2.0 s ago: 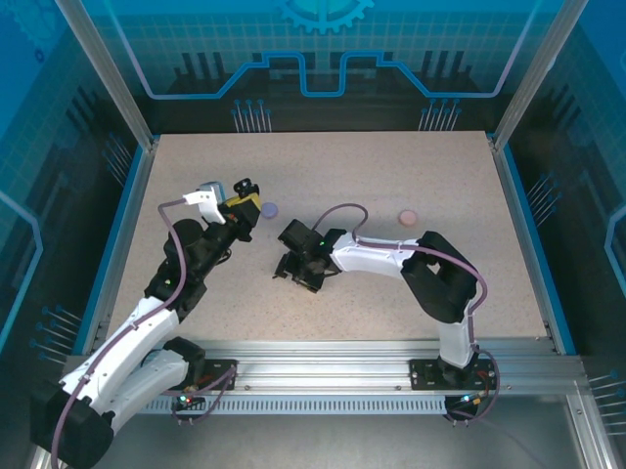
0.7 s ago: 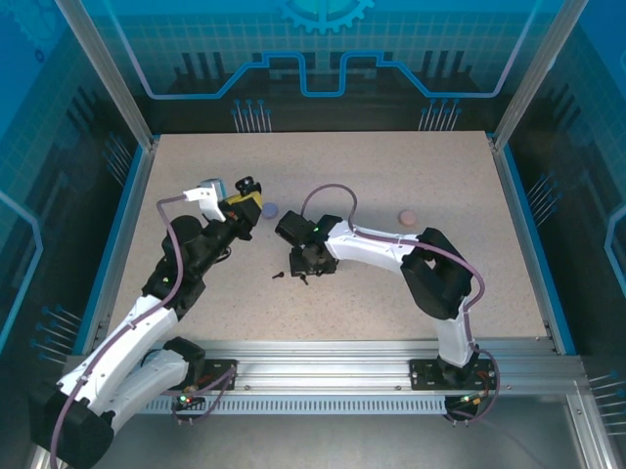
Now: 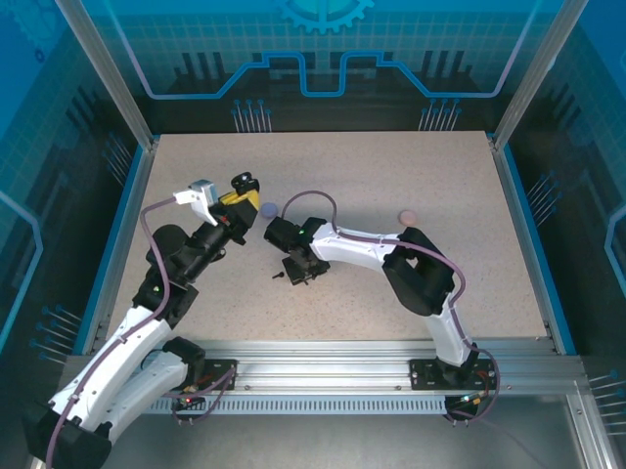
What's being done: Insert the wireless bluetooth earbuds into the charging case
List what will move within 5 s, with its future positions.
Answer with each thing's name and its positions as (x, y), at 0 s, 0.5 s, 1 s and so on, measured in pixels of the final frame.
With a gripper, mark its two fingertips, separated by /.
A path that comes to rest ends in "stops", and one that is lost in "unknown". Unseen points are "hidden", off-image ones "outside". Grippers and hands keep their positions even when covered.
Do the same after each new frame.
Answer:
black charging case: (245, 184) (244, 183) (243, 183) (243, 183) (244, 183) (251, 183) (277, 191) (306, 199) (314, 194) stops
robot's left gripper: (249, 191)/(254, 193) (248, 190)/(253, 192) (247, 190)/(252, 192) (247, 190)/(252, 192) (247, 190)/(252, 192) (252, 188)/(257, 191) (282, 199)/(287, 203) (307, 206)/(312, 212) (314, 199)/(319, 204) stops
robot's right gripper: (299, 277)/(312, 271) (299, 278)/(310, 273) (299, 278)/(309, 274) (299, 278)/(308, 274) (300, 278)/(305, 275) (307, 272)/(312, 270) (339, 218)/(344, 218) (352, 171)/(357, 172) (334, 179)/(340, 179) (323, 180)/(329, 179) (322, 183)/(327, 182)

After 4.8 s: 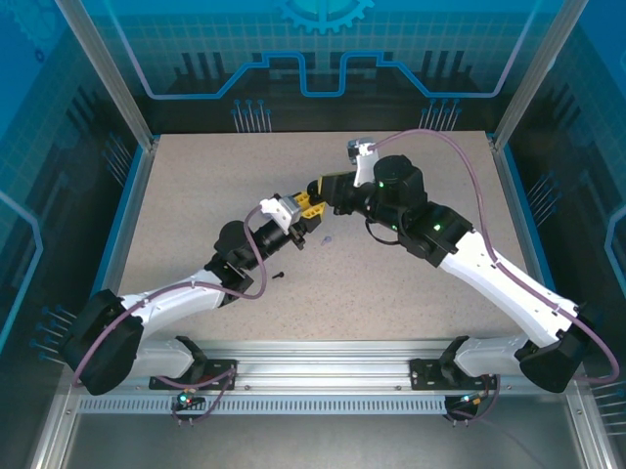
black charging case: (317, 191) (318, 191) (319, 191) (309, 185) (285, 171) (259, 163) (244, 158) (239, 157) stops
black earbud: hidden hidden hidden (313, 188) (290, 173) (264, 164) (248, 158) (244, 157) stops
robot's left gripper: (318, 197)/(323, 202) (319, 197)/(324, 202) (320, 198)/(325, 203) (318, 195)/(323, 200) (284, 177)/(291, 180) (262, 170)/(268, 171) (243, 163)/(250, 164) stops
robot's right gripper: (322, 179)/(327, 178) (322, 185)/(327, 184) (320, 187)/(334, 185) (356, 161)/(379, 164) (336, 227)/(359, 236) (287, 252)/(310, 257) (275, 271)/(299, 271) (279, 274)/(303, 274) (278, 272)/(297, 272) (277, 273)/(290, 274) (279, 274)/(288, 274)

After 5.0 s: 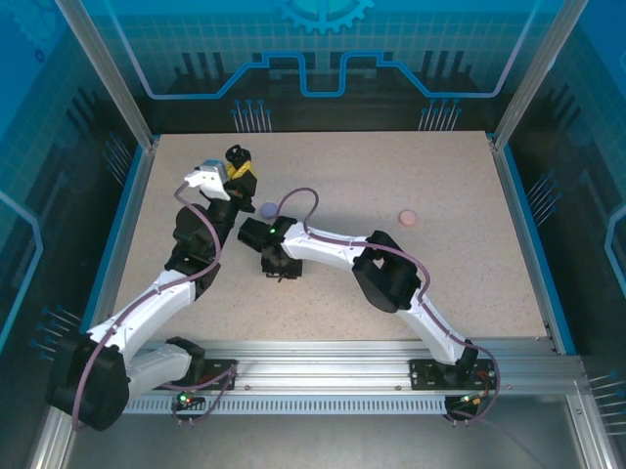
black charging case: (238, 156) (239, 156) (239, 156) (240, 156) (240, 156) (240, 156) (241, 156) (241, 156) (241, 156) (241, 157) (263, 173)
black earbud: (243, 156) (244, 156) (244, 156) (245, 156) (245, 156) (245, 156) (246, 156) (246, 156) (246, 156) (246, 157) (268, 173)
black earbud: (281, 278) (281, 278) (284, 278) (297, 281) (300, 281) (300, 281) (300, 281) (300, 281) (300, 281) (313, 285) hidden
robot's left gripper: (241, 163)/(247, 163) (242, 163)/(248, 164) (242, 163)/(249, 164) (243, 163)/(249, 164) (243, 163)/(249, 164) (243, 163)/(249, 164) (244, 163)/(250, 164) (244, 163)/(250, 164) (244, 163)/(250, 164) (244, 164)/(250, 165) (256, 180)/(262, 181)
robot's right gripper: (279, 274)/(288, 274) (282, 274)/(288, 274) (285, 273)/(290, 272) (297, 278)/(302, 275) (296, 280)/(311, 275) (295, 278)/(308, 276) (295, 274)/(306, 274) (295, 276)/(306, 277) (298, 277)/(304, 277) (312, 279)/(316, 280) (338, 241)/(343, 242)

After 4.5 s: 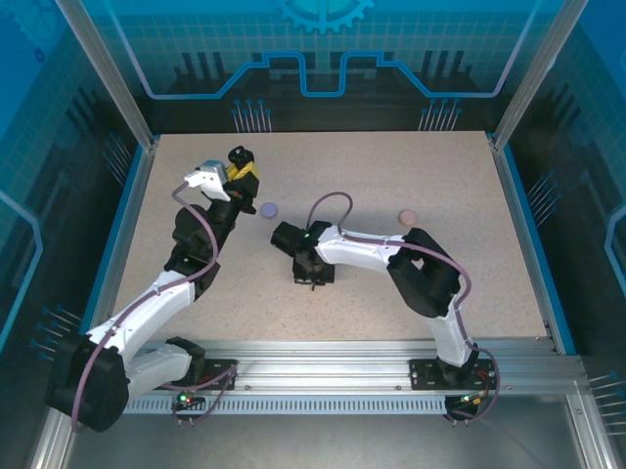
black charging case: (241, 157) (263, 173) (286, 188) (308, 203) (311, 199) (311, 199) (311, 199) hidden hidden hidden (317, 200)
black earbud: (246, 157) (268, 173) (291, 189) (313, 205) (315, 201) hidden hidden hidden hidden hidden (320, 201)
black earbud: (313, 285) hidden hidden hidden hidden hidden hidden hidden hidden hidden (312, 204)
robot's left gripper: (244, 164)/(250, 165) (256, 180)/(262, 182) (294, 203)/(299, 208) (308, 209)/(313, 214) (312, 204)/(316, 209) stops
robot's right gripper: (312, 279)/(316, 280) (339, 240)/(343, 241) (340, 179)/(346, 180) (327, 170)/(332, 169) (307, 185)/(312, 182) (308, 192)/(312, 190) (309, 192)/(313, 190) (306, 199)/(310, 196) (296, 206)/(313, 192) (330, 162)/(346, 158) (308, 175)/(316, 173)

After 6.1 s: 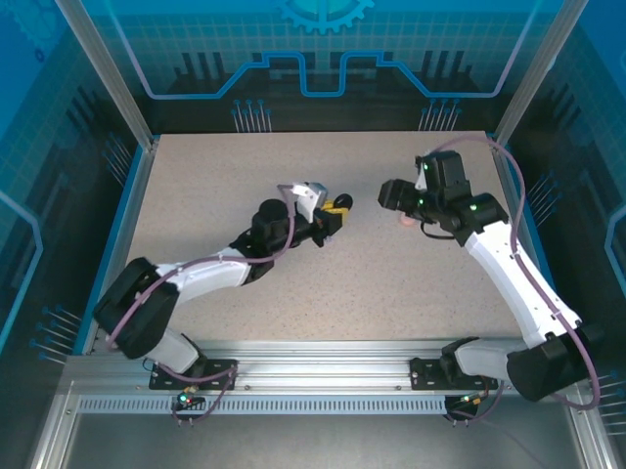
black charging case: (343, 202) (378, 210) (386, 221) (382, 226) (381, 227) hidden hidden hidden hidden hidden hidden
purple charging case: hidden (269, 210) (269, 210) (269, 210) (269, 210) (269, 210) (269, 210) (268, 212) (266, 216) (269, 225) (293, 255)
robot's left gripper: (341, 207)/(345, 210) (382, 214)/(386, 214) (389, 229)/(394, 227) (375, 232)/(387, 229) (360, 205)/(378, 202) (286, 196)/(315, 194) (253, 210)/(282, 208) (257, 213)/(282, 212) (260, 214)/(275, 212) (256, 224)/(271, 222) (285, 252)/(300, 250)
robot's right gripper: (385, 194)/(408, 202) (399, 227)/(422, 237) (405, 225)/(428, 236) (406, 220)/(429, 231) (407, 214)/(431, 226) (384, 225)/(411, 237) (365, 233)/(392, 243) stops

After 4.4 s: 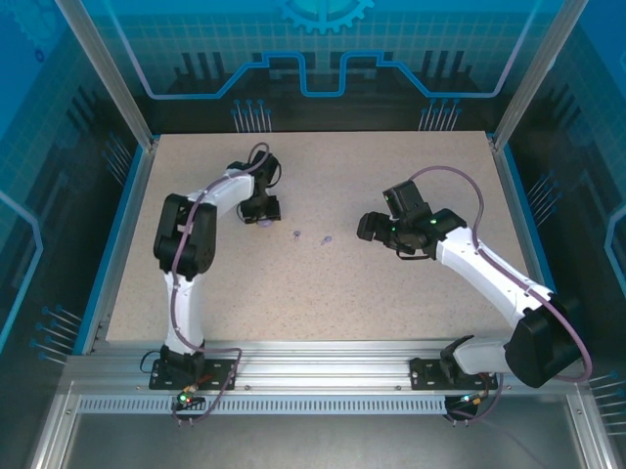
purple charging case: (264, 219) (288, 249) (308, 270) (316, 274) (317, 274) (317, 274) (317, 274) (317, 274) (317, 274) (320, 263) (330, 238)
robot's left gripper: (257, 221)/(272, 220) (279, 241)/(294, 239) (301, 273)/(316, 271) (304, 277)/(324, 273) (295, 256)/(321, 249) (252, 227)/(281, 216) (237, 220)/(264, 207) (237, 231)/(265, 214) (239, 236)/(266, 218) (245, 247)/(271, 232) (261, 245)/(282, 233)
robot's right gripper: (365, 230)/(393, 239) (365, 230)/(393, 239) (366, 231)/(394, 240) (370, 236)/(398, 244) (364, 247)/(394, 255) (319, 260)/(349, 261) (309, 271)/(337, 271) (306, 272)/(331, 272) (307, 275)/(329, 275) (310, 274)/(325, 274) (323, 236)/(337, 242)

